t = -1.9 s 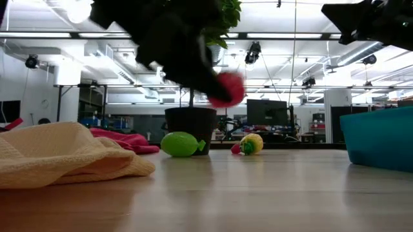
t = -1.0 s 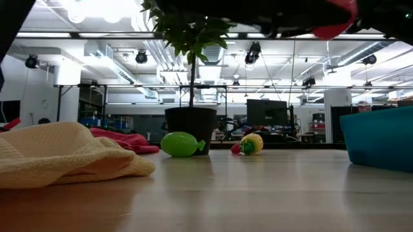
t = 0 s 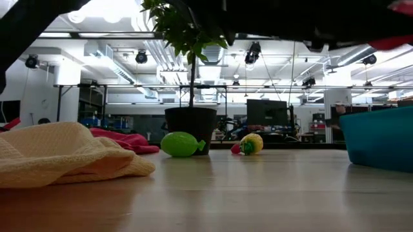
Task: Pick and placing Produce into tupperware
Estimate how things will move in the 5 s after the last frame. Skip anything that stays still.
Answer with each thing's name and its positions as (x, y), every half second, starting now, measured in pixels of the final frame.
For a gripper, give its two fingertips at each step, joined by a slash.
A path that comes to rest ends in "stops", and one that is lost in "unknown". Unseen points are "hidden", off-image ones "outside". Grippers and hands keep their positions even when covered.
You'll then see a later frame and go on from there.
round red toy fruit: (392, 23) (393, 45) (393, 61) (392, 65) (391, 66) (390, 66) (391, 61) (396, 70) hidden hidden hidden
robot's left gripper: (376, 28)/(390, 22) (377, 58)/(391, 57) (375, 62)/(389, 62) (372, 66)/(387, 66) (370, 69)/(385, 67) (370, 70)/(385, 68) (370, 68)/(385, 66) (377, 70)/(394, 70) (380, 65)/(404, 60) (374, 61)/(401, 53) (303, 51)/(312, 53)

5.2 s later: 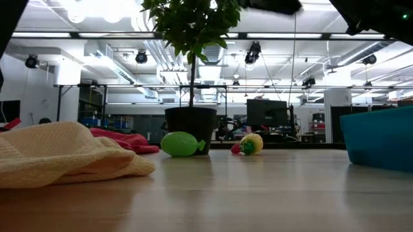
green toy lime: (181, 144) (181, 144) (181, 144) (181, 144) (181, 144) (181, 144) (181, 144) (185, 144) (188, 144) (190, 143) (193, 140)
robot's left gripper: (281, 18)/(284, 16) outside outside (122, 30)/(122, 30) (146, 77)/(144, 80) (172, 106)/(168, 117) (175, 123)/(171, 135) (177, 129)/(173, 141) (182, 138)/(178, 151) (182, 140)/(179, 149) (182, 140)/(180, 147)

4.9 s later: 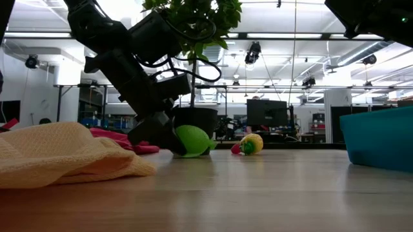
green toy lime: (192, 141) (195, 136) (202, 129) (237, 88) (302, 67) (355, 65) (393, 65) (391, 68) (390, 68) hidden hidden
robot's left gripper: (182, 140)/(180, 147) (182, 138)/(180, 145) (190, 129)/(189, 135) (222, 95)/(221, 98) (279, 73)/(281, 77) (334, 70)/(339, 74) (362, 68)/(369, 72) (361, 69)/(369, 73) (361, 73)/(367, 77) (357, 73)/(367, 79) (344, 57)/(355, 63)
robot's right gripper: (325, 0)/(325, 0) (325, 0)/(325, 0) (325, 0)/(325, 0) outside (324, 5)/(324, 5) (324, 8)/(324, 8) stops

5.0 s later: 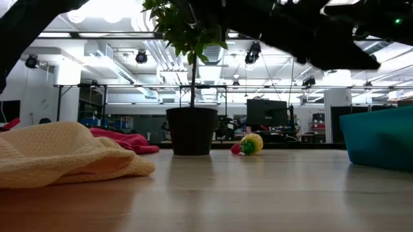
robot's left gripper: (344, 57)/(355, 63) (299, 3)/outside outside outside outside (84, 6)/(83, 5) (87, 34)/(86, 33) (88, 42)/(87, 41) (89, 43)/(88, 42) (92, 46)/(91, 45) (92, 46)/(91, 46)
robot's right gripper: (323, 9)/(323, 9) (323, 9)/(323, 9) (322, 13)/(322, 13) (320, 15)/(320, 15) (319, 17)/(319, 17) (319, 18)/(319, 18) (317, 22)/(317, 22) (314, 29)/(314, 29) (299, 52)/(296, 55) (267, 62)/(264, 61) (254, 109)/(245, 101)

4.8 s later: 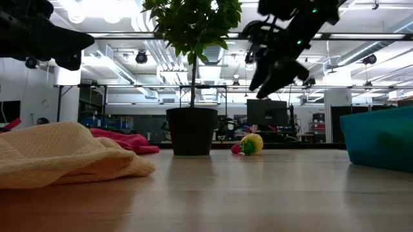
robot's right gripper: (257, 96)/(250, 89) (253, 121)/(243, 114) (255, 131)/(244, 123) (256, 137)/(242, 128) (259, 139)/(244, 129) (259, 143)/(240, 130) (256, 147)/(239, 134) (258, 156)/(241, 143) (256, 155)/(240, 143) (254, 154)/(243, 144) (255, 152)/(245, 143)

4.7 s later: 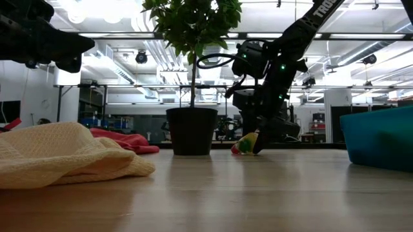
yellow toy pineapple: (248, 144) (255, 135) (262, 127) (295, 114) (344, 98) (393, 82) (408, 94) hidden hidden hidden hidden
robot's right gripper: (253, 153)/(244, 145) (255, 148)/(246, 141) (264, 142)/(255, 136) (283, 96)/(275, 94) (322, 37)/(310, 47) (409, 68)/(383, 79) outside/(411, 109) outside/(404, 112) (311, 55)/(299, 62) (254, 81)/(251, 86) (238, 117)/(236, 116)

